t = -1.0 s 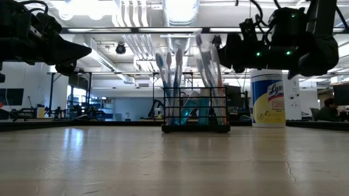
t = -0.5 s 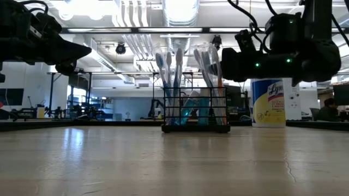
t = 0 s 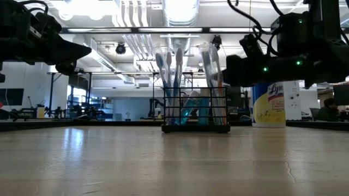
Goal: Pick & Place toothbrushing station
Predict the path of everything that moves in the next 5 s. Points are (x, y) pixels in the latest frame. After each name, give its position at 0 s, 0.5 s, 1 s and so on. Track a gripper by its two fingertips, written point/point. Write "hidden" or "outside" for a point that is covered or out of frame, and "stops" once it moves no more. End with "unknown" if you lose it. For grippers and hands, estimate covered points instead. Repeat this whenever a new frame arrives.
robot's left gripper: (89, 54)/(89, 54) (89, 54)/(89, 54) (89, 54)/(89, 54) (87, 53)/(87, 53) (91, 26)/(90, 26) (92, 9)/(92, 9) outside outside outside (76, 14)/(75, 14) (80, 43)/(80, 43)
robot's right gripper: (211, 77)/(211, 77) (212, 86)/(212, 86) (216, 78)/(219, 79) (230, 56)/(232, 60) (238, 38)/(236, 41) outside outside outside (291, 1)/(291, 1) (285, 15)/(285, 15) (283, 25)/(283, 25)

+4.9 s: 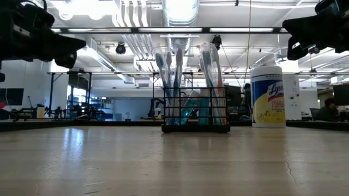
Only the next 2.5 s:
robot's right gripper: (283, 23)/(283, 24) (281, 36)/(281, 36) (277, 37)/(277, 37) stops

